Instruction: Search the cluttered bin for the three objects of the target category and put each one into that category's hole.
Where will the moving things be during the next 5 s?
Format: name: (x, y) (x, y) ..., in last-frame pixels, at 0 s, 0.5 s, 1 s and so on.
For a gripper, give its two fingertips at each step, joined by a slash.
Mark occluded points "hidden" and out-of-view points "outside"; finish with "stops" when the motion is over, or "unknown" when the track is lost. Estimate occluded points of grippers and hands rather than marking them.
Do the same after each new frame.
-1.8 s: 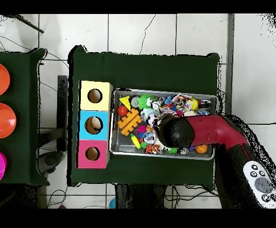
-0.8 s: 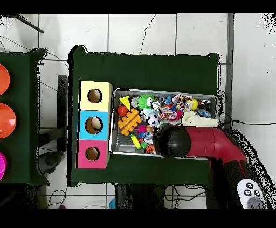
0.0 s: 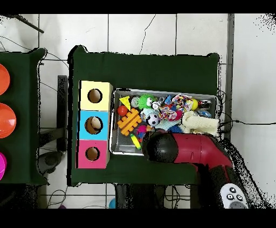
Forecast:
gripper: (155, 134)/(165, 134) (151, 136)/(161, 137) (157, 133)/(166, 137) (158, 140)/(165, 146) (150, 140)/(157, 145) (150, 140)/(157, 146) (157, 140)/(163, 146) (156, 144)/(163, 150) (154, 144)/(160, 149) stops

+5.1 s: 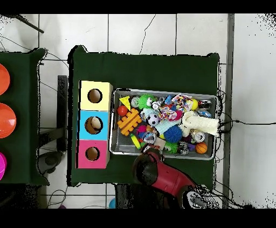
gripper: (153, 146)/(159, 151) (152, 147)/(159, 152) (151, 148)/(158, 153) (151, 148)/(158, 153) (151, 148)/(158, 153) (152, 147)/(158, 152) (151, 146)/(158, 151) (151, 145)/(157, 150) (150, 146)/(156, 151) (147, 147)/(153, 152) (147, 145)/(153, 150)

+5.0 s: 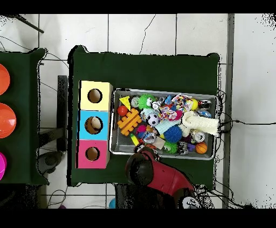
gripper: (147, 145)/(153, 150) (151, 146)/(157, 152) (150, 149)/(157, 155) (148, 149)/(155, 154) (147, 148)/(153, 153) (147, 145)/(154, 150) (148, 143)/(155, 148) (148, 143)/(155, 148) (148, 143)/(154, 148) (148, 141)/(155, 146) (149, 139)/(156, 144)

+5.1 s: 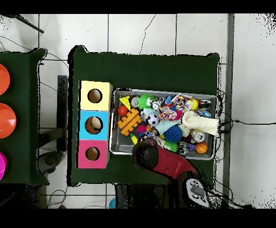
gripper: (149, 138)/(155, 143) (146, 135)/(153, 139) (147, 131)/(154, 136) (150, 131)/(157, 137) (152, 131)/(158, 136) (153, 127)/(160, 132) stops

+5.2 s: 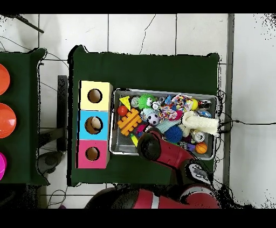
gripper: (154, 126)/(158, 130) (156, 128)/(156, 128) (156, 128)/(156, 128) (154, 129)/(154, 129) (153, 129)/(153, 129) (157, 132)/(157, 132) (158, 133)/(158, 133) (154, 131)/(160, 136) (154, 131)/(160, 136) (153, 129)/(160, 134) (148, 127)/(155, 131)

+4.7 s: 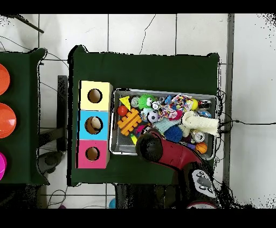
gripper: (151, 128)/(158, 133) (146, 127)/(153, 131) (147, 127)/(154, 131) (150, 128)/(156, 132) (146, 134)/(153, 139) (144, 135)/(152, 139) (147, 134)/(154, 139) (150, 135)/(157, 140) (144, 141)/(151, 145) (135, 154)/(142, 159) (139, 164)/(146, 169)

